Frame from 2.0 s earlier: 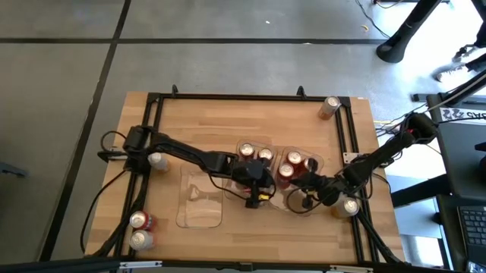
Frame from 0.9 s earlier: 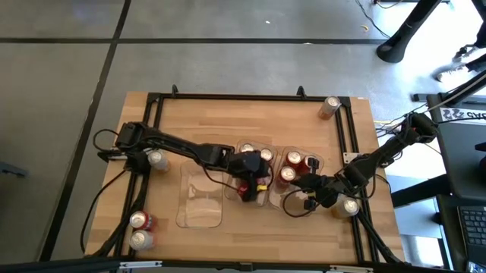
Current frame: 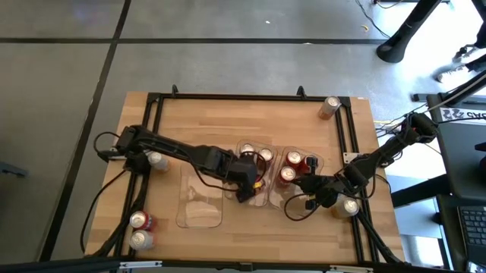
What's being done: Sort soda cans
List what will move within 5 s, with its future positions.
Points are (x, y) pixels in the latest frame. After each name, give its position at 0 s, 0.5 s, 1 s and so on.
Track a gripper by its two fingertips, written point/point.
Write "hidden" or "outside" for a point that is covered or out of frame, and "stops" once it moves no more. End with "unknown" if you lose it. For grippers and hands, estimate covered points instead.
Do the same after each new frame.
robot's left gripper: (242, 171)/(250, 186) (240, 180)/(250, 193) (242, 185)/(252, 197) (240, 187)/(250, 200) (242, 187)/(251, 200) (242, 187)/(250, 198) (241, 187)/(248, 198) (241, 187)/(248, 199) (240, 190)/(246, 203) (239, 192)/(245, 206) (241, 187)/(247, 201)
robot's right gripper: (291, 181)/(291, 181) (291, 181)/(291, 181) (291, 181)/(291, 181) (291, 181)/(291, 181) (291, 181)/(291, 181) (291, 181)/(291, 181) (291, 181)/(291, 181) (291, 181)/(291, 181) (283, 189)/(283, 189) (263, 194)/(263, 194) (260, 190)/(260, 190)

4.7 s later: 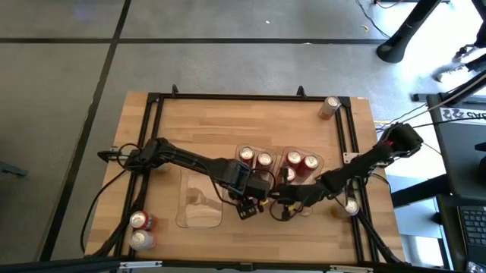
robot's left gripper: (239, 191)/(245, 205) (242, 185)/(247, 199) (242, 182)/(247, 196) (245, 178)/(250, 192) (248, 176)/(253, 189) (245, 177)/(249, 189) (233, 174)/(237, 186) (219, 181)/(224, 195) (213, 190)/(221, 208) (214, 187)/(226, 207) (199, 202)/(211, 221)
robot's right gripper: (261, 192)/(261, 192) (259, 189)/(259, 189) (257, 189)/(257, 189) (256, 189)/(256, 189) (255, 190)/(255, 190) (257, 187)/(257, 187) (272, 184)/(272, 184) (292, 181)/(292, 181) (294, 182)/(294, 182) (292, 184)/(292, 184) (289, 187)/(289, 187)

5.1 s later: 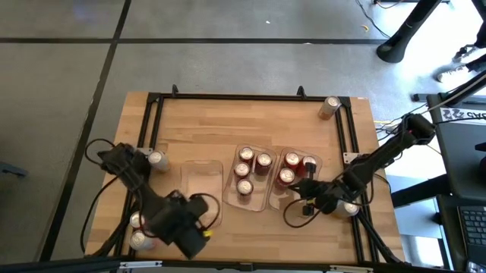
red soda can with blue marking: (143, 221) hidden hidden hidden hidden hidden hidden (197, 203) (224, 197) (257, 189) (271, 187)
robot's left gripper: (190, 207)/(203, 226) (147, 204)/(164, 217) (134, 206)/(150, 220) (129, 210)/(146, 223) (134, 213)/(150, 226) (137, 216)/(150, 227) (140, 206)/(152, 218) (170, 199)/(180, 212) (215, 185)/(221, 201) (252, 174)/(256, 191) (271, 175)/(274, 192)
robot's right gripper: (288, 188)/(288, 187) (287, 188)/(287, 188) (285, 186)/(285, 186) (285, 186)/(285, 186) (282, 189)/(282, 188) (282, 188)/(282, 188) (283, 189)/(283, 189) (285, 195)/(285, 195) (292, 199)/(292, 199) (306, 208)/(306, 208) (304, 202)/(304, 202)

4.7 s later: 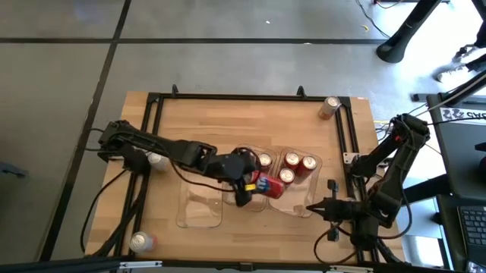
red soda can with blue marking: (268, 186) (273, 187) (279, 189) (284, 190) (282, 191) (282, 190) (283, 190) (283, 190) (281, 193) stops
robot's left gripper: (258, 172)/(262, 188) (275, 178)/(276, 195) (279, 179)/(280, 196) (280, 176)/(280, 193) (280, 177)/(281, 193) (282, 178)/(282, 194) (289, 180)/(288, 197) (289, 181)/(288, 197) (287, 182)/(286, 198) (284, 184)/(284, 199) (285, 182)/(284, 201)
robot's right gripper: (307, 208)/(307, 208) (302, 200)/(302, 200) (301, 194)/(301, 194) (297, 193)/(297, 193) (295, 196)/(295, 196) (293, 198)/(293, 197) (291, 197)/(291, 197) (291, 198)/(291, 198) (296, 198)/(296, 198) stops

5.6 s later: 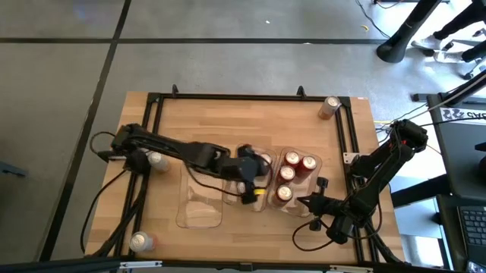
robot's left gripper: (264, 165)/(266, 187) (217, 155)/(225, 175) (206, 148)/(212, 168) (195, 140)/(202, 159) (203, 147)/(209, 165) stops
robot's right gripper: (297, 199)/(298, 199) (293, 191)/(293, 189) (293, 165)/(300, 153) (304, 127)/(315, 116) (329, 105)/(341, 99) (324, 99)/(336, 94) (318, 94)/(335, 86) (319, 98)/(334, 92) (322, 98)/(338, 94) (323, 102)/(338, 97) (324, 111)/(339, 105)

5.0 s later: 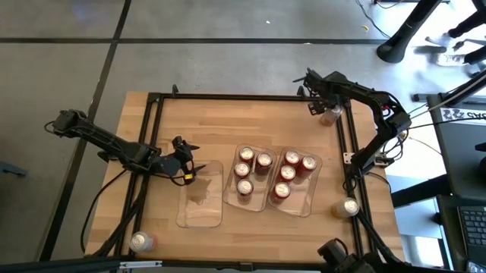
silver and pink soda can: (331, 114) (332, 119) (333, 124) (334, 127) (336, 128) (337, 129) (333, 125) (314, 116) (277, 113) (244, 142) (218, 170)
robot's right gripper: (324, 111)/(339, 105) (324, 118)/(338, 112) (330, 124)/(342, 114) (329, 125)/(341, 115) (332, 131)/(343, 121) (332, 134)/(343, 124) (333, 132)/(342, 123) (317, 115)/(327, 106) (284, 118)/(291, 106) (253, 147)/(257, 132) (228, 175)/(230, 160)

